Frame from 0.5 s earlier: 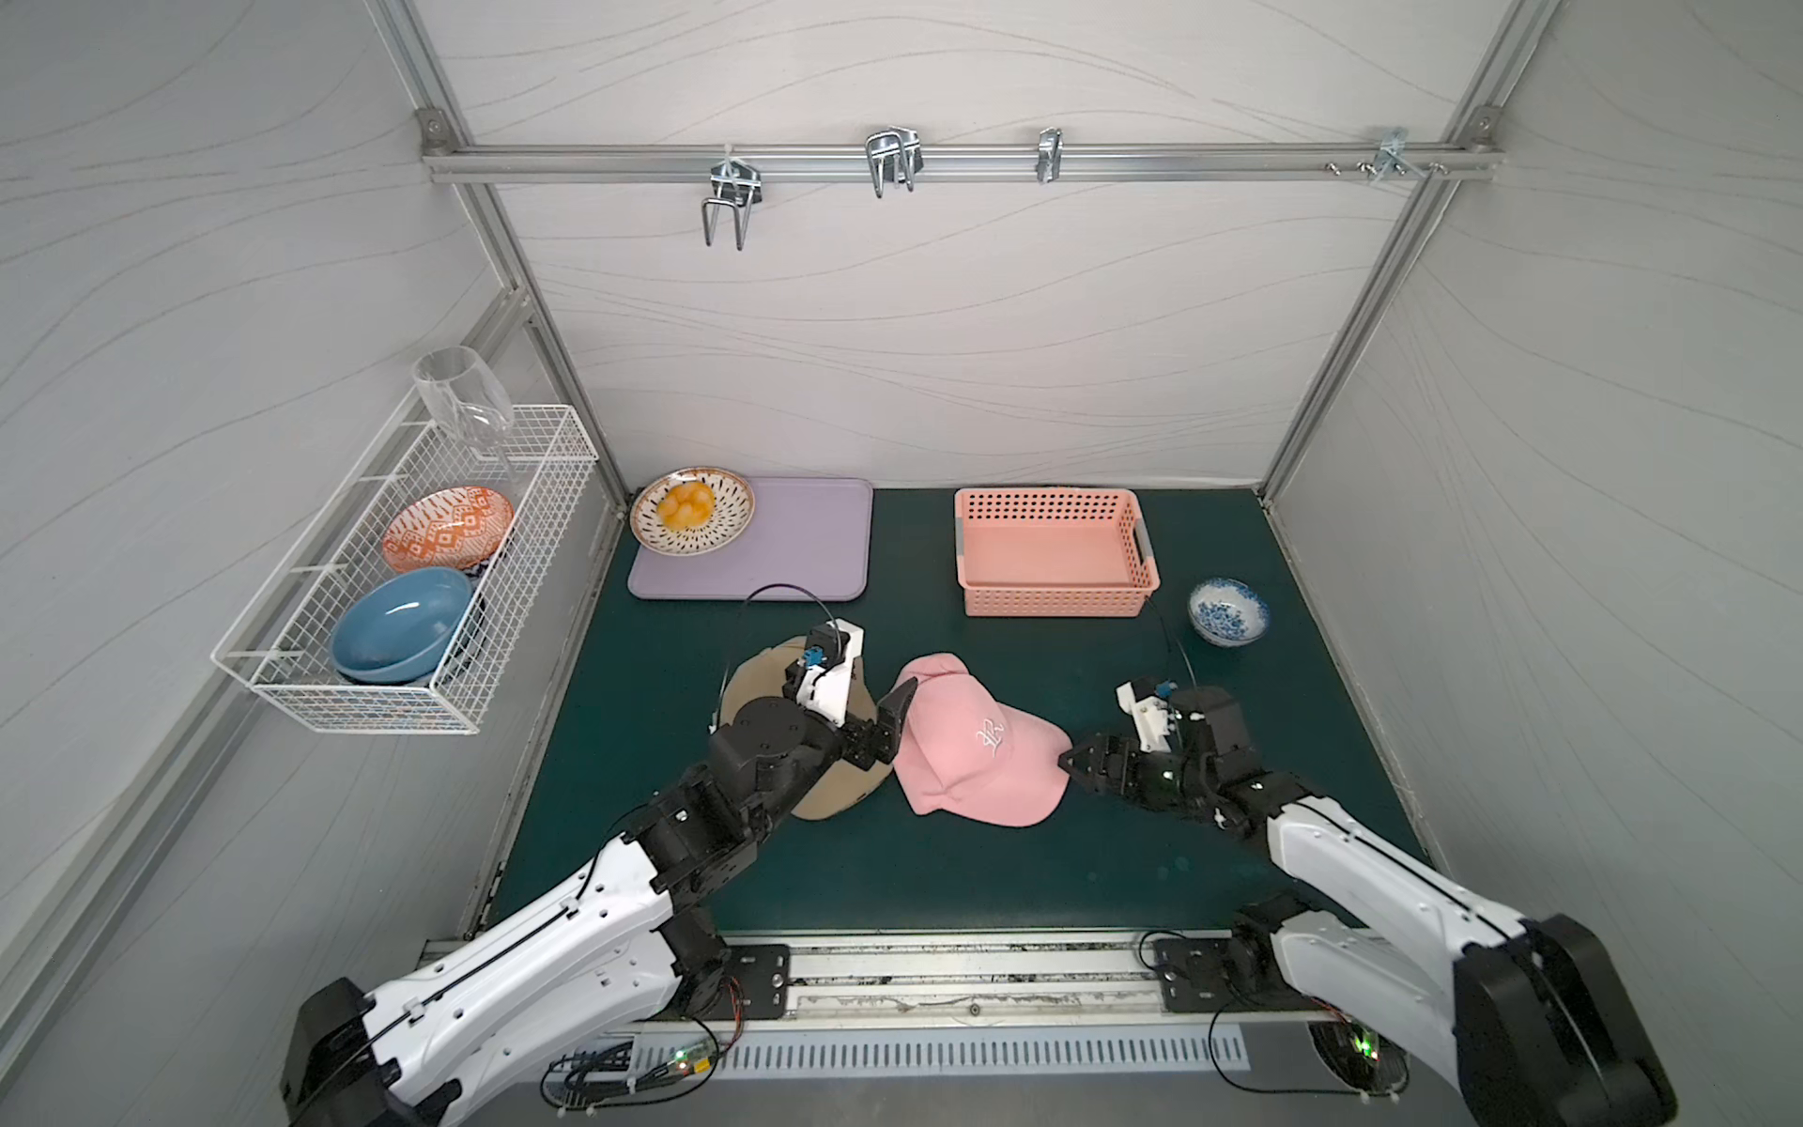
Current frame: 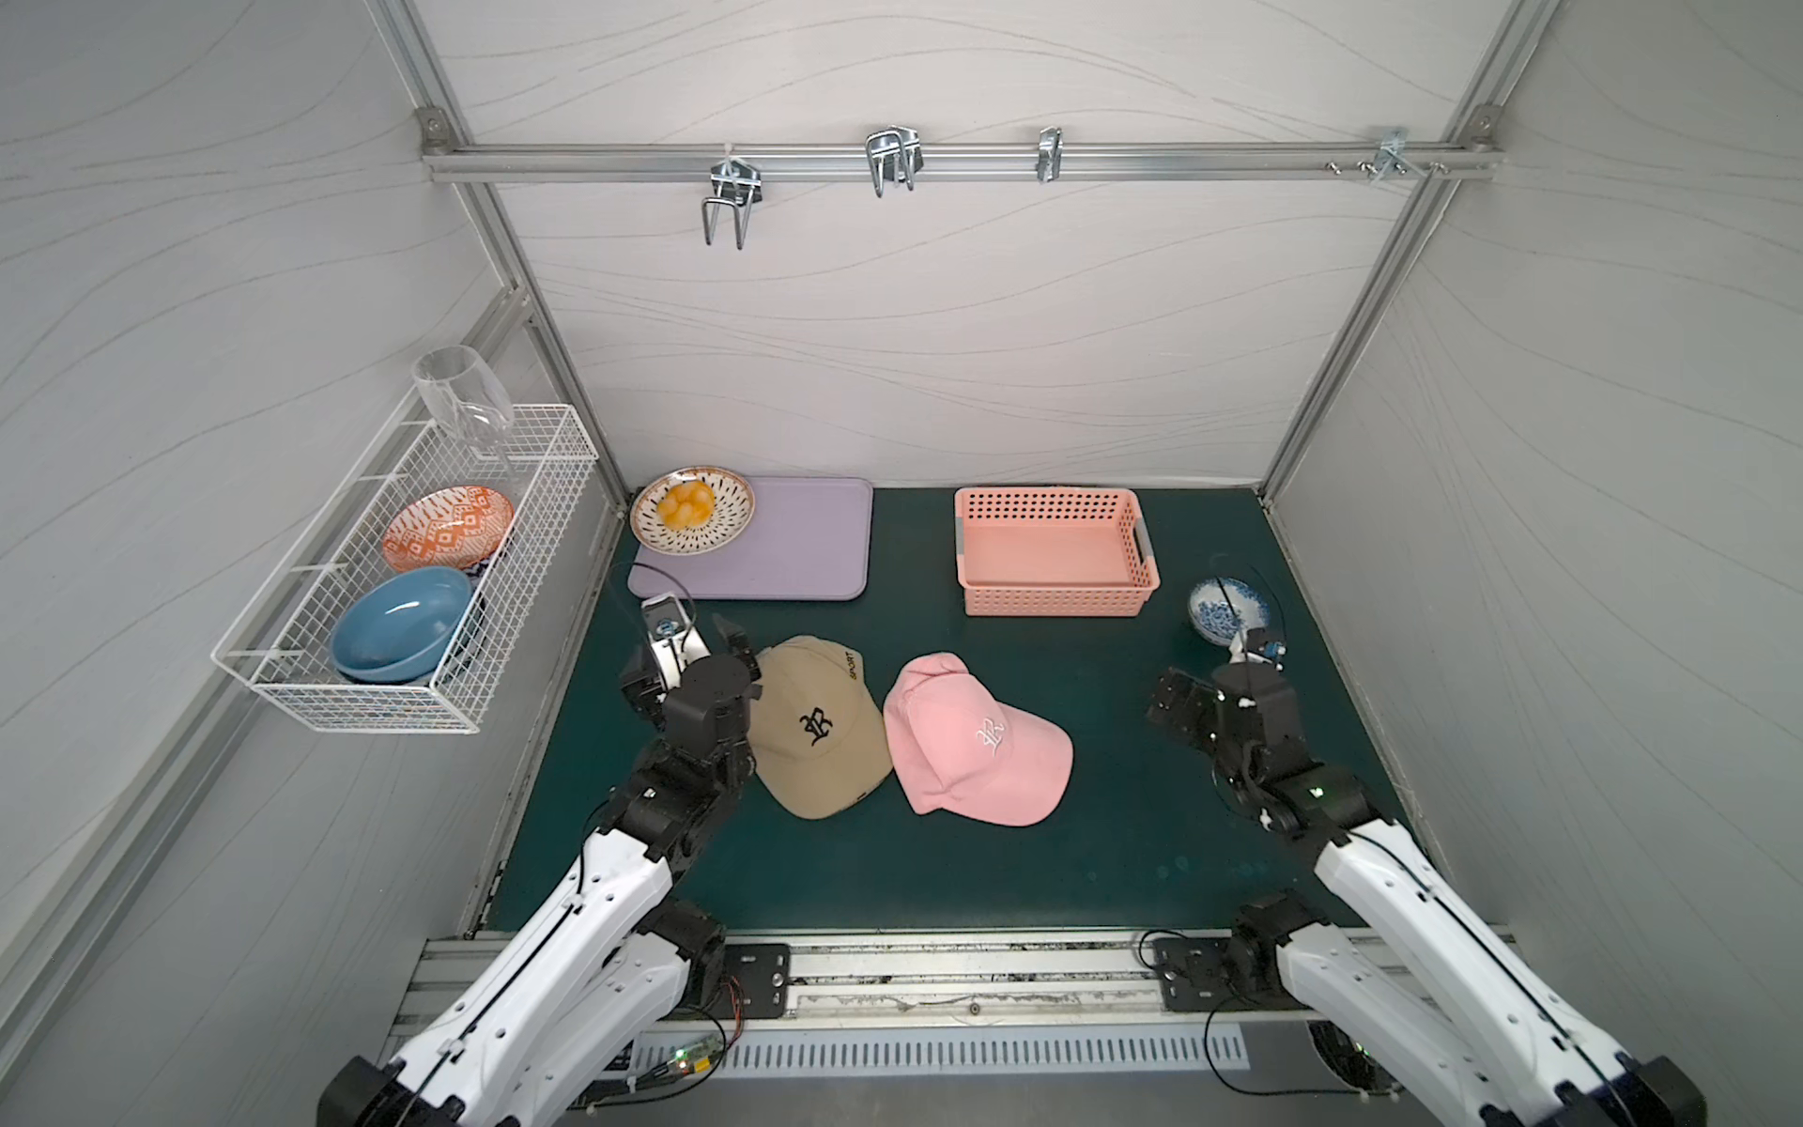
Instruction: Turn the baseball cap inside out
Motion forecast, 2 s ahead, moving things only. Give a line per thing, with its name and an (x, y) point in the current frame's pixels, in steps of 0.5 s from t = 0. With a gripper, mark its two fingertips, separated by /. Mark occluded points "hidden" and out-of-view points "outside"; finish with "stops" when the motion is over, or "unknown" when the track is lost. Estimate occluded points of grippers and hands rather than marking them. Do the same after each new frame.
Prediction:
robot's left gripper: (643, 649)/(715, 620) (609, 696)/(672, 667) (663, 670)/(724, 654) (687, 656)/(751, 645) (689, 653)/(754, 643)
robot's right gripper: (1160, 678)/(1229, 707) (1221, 644)/(1294, 674) (1198, 648)/(1266, 668) (1162, 642)/(1228, 652) (1163, 631)/(1229, 640)

